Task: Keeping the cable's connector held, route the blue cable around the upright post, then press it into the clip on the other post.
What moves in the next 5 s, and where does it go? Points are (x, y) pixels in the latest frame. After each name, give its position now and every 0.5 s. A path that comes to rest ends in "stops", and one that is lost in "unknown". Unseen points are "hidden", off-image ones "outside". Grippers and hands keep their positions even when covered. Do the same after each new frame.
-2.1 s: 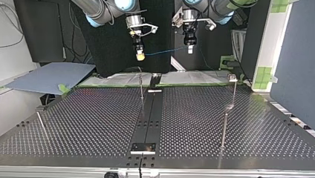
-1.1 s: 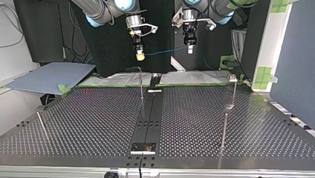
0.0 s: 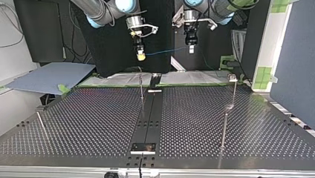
blue cable: (184, 48) (184, 49) (185, 50) (186, 54) (191, 66) (197, 77) (207, 90) (215, 103) (224, 117) (229, 127) (228, 128)
robot's left gripper: (191, 51) (192, 48) (193, 51) (195, 56) (201, 69) (208, 82) (224, 97) (243, 111) (251, 128) (261, 142) (251, 139)
robot's right gripper: (141, 57) (142, 51) (141, 54) (147, 66) (147, 78) (148, 87) (147, 99) (151, 111) (154, 122) (158, 127) (158, 125)

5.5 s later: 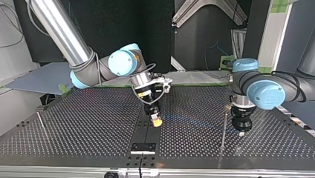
blue cable: (220, 126) (218, 125) (212, 122) (208, 118) (205, 115) (203, 113) (201, 110) (199, 110) stops
robot's left gripper: (241, 134) (236, 130) (227, 126) (226, 126) (226, 126) (226, 126) (226, 126) (227, 126) (228, 126) stops
robot's right gripper: (158, 119) (159, 108) (157, 92) (154, 83) (150, 72) (147, 65) (143, 57) (135, 57) (129, 58) (126, 65) (125, 66)

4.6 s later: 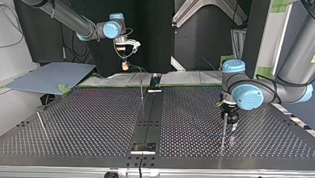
robot's left gripper: (229, 125) (228, 124) (229, 123) (232, 120) (236, 122) (234, 122) (229, 120) (228, 113) (219, 110) (219, 108) (217, 97)

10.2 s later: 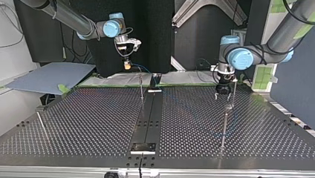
robot's left gripper: (222, 98) (222, 92) (221, 91) (219, 83) (221, 79) (229, 87) (237, 96) (235, 103) (236, 109) (235, 114) (232, 118)

